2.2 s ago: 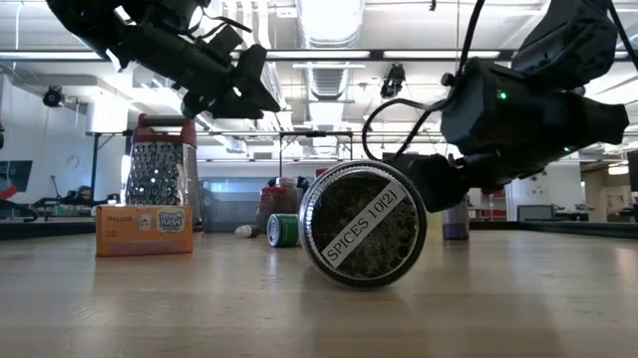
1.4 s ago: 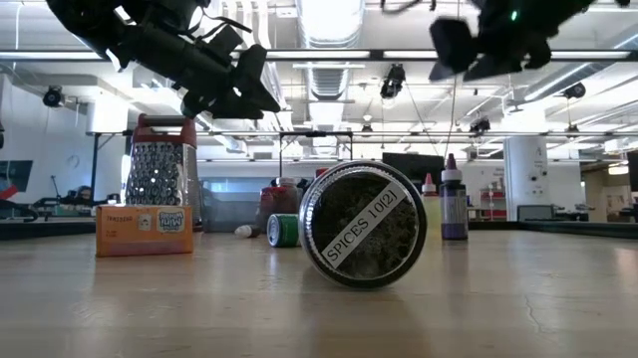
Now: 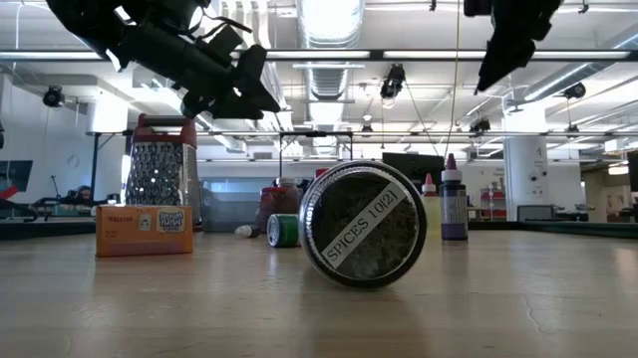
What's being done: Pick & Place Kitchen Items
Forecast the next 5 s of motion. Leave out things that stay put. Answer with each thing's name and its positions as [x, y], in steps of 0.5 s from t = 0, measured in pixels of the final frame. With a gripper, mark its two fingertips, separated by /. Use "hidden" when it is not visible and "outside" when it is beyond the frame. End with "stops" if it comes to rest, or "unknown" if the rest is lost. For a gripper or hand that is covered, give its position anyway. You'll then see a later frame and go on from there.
purple squeeze bottle: [454, 199] [454, 199] [454, 199] [454, 199] [454, 199] [454, 199] [451, 187] [445, 166] [438, 134] [433, 168] [432, 192]
robot's right gripper: [483, 77]/[481, 90] [471, 123]/[471, 130] [459, 143]/[460, 150] [454, 170]/[455, 174] [448, 184]/[450, 186] [446, 180]/[447, 182] [447, 181]/[448, 182] [441, 160]/[442, 161] [432, 122]/[435, 125] [425, 156]/[429, 157] [424, 183]/[427, 183]

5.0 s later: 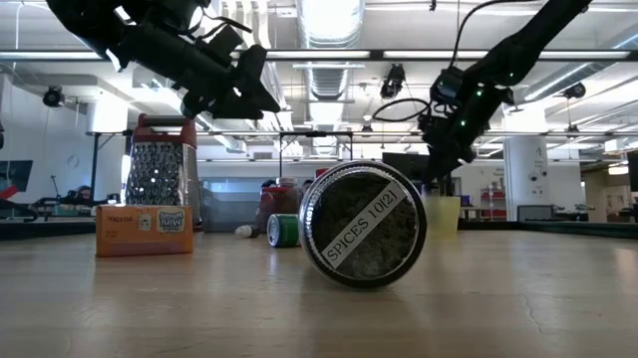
robot's right gripper: [424, 183]/[427, 183] [429, 193]/[433, 193] [430, 187]/[437, 187] [433, 144]/[438, 145] [441, 91]/[441, 94] [478, 36]/[474, 40] [525, 24]/[523, 25] [538, 17]/[537, 18] outside outside outside

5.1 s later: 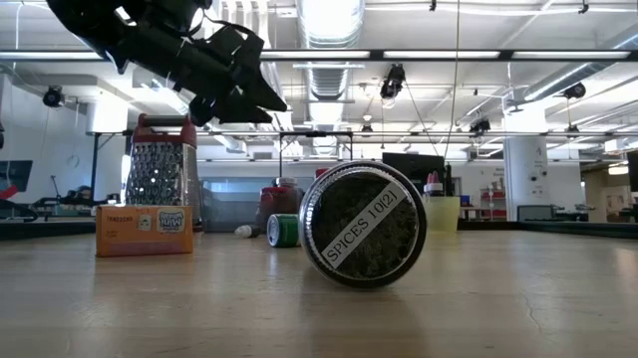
green-labelled oregano jar: hidden hidden hidden hidden hidden [623, 165] [512, 98] [446, 92] [427, 136] [416, 175] [431, 192]
robot's left gripper: [272, 120]/[286, 109] [272, 120]/[286, 109] [272, 120]/[286, 108] [272, 121]/[286, 109] [271, 121]/[286, 110] [271, 124]/[285, 112] [271, 125]/[285, 112] [270, 119]/[283, 105] [260, 132]/[273, 120] stops
robot's right gripper: outside outside outside outside outside outside [587, 92]/[542, 104] [466, 88]/[450, 101] [469, 129]/[451, 137] [453, 142]/[434, 150] [488, 169]/[466, 174]

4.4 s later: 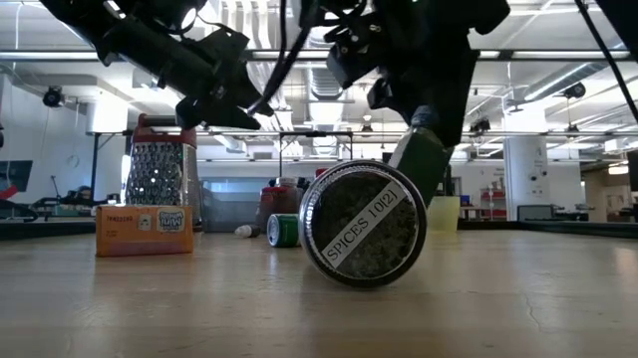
green-labelled oregano jar: [413, 172] [428, 189] [438, 198] [487, 159] [516, 135] hidden hidden [636, 175] [621, 185] [609, 190] [605, 190]
robot's left gripper: [260, 127]/[272, 114] [258, 129]/[271, 117] [258, 130]/[271, 118] [255, 134]/[268, 123] [255, 135]/[267, 124] [255, 135]/[267, 124] [254, 135]/[267, 124] [255, 135]/[267, 124] [255, 136]/[267, 124] [255, 136]/[267, 124] [250, 143]/[263, 132]
robot's right gripper: [459, 141]/[440, 149] [478, 165]/[458, 171] [491, 174]/[468, 178] [493, 121]/[472, 131] [606, 106]/[585, 121] outside outside outside outside [546, 117]/[527, 132] [517, 54]/[511, 62]

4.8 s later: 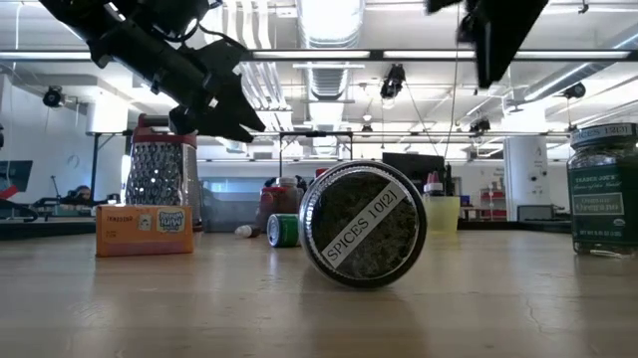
green-labelled oregano jar: [605, 190] [605, 190] [605, 190] [605, 190] [605, 190] [605, 190] [604, 185] [582, 124] [519, 33] [462, 14] [440, 16]
robot's left gripper: [252, 140]/[264, 129] [251, 143]/[263, 131] [251, 142]/[263, 132] [252, 141]/[264, 130] [252, 141]/[264, 129] [253, 140]/[265, 129] [253, 140]/[265, 129] [259, 135]/[269, 121] [294, 44]/[294, 18] outside outside
robot's right gripper: [497, 83]/[487, 90] [552, 55]/[548, 65] outside outside outside [611, 248]/[636, 250] [593, 246]/[618, 245] [591, 189]/[597, 190] [510, 78]/[502, 92] [446, 43]/[434, 63] [438, 42]/[426, 62]

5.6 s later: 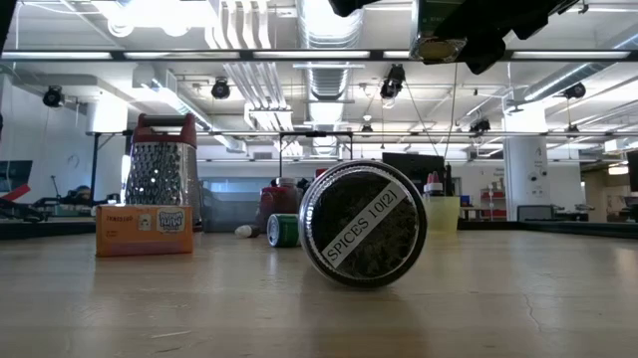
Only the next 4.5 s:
green-labelled oregano jar: [439, 15] [438, 14] [438, 14] [389, 32] [341, 50] [301, 92] [256, 138] [246, 158] [245, 181] [243, 200]
robot's left gripper: outside outside outside outside [347, 27]/[364, 21] [301, 73]/[318, 70] [250, 121]/[269, 119] [239, 141]/[258, 140] [236, 162]/[256, 162] [236, 178]/[255, 179]
robot's right gripper: [438, 41]/[425, 61] [437, 40]/[425, 59] [437, 40]/[424, 59] [443, 37]/[424, 66] [488, 98]/[471, 121] [482, 111]/[471, 125] [475, 95]/[480, 102] [493, 87]/[499, 96] stops

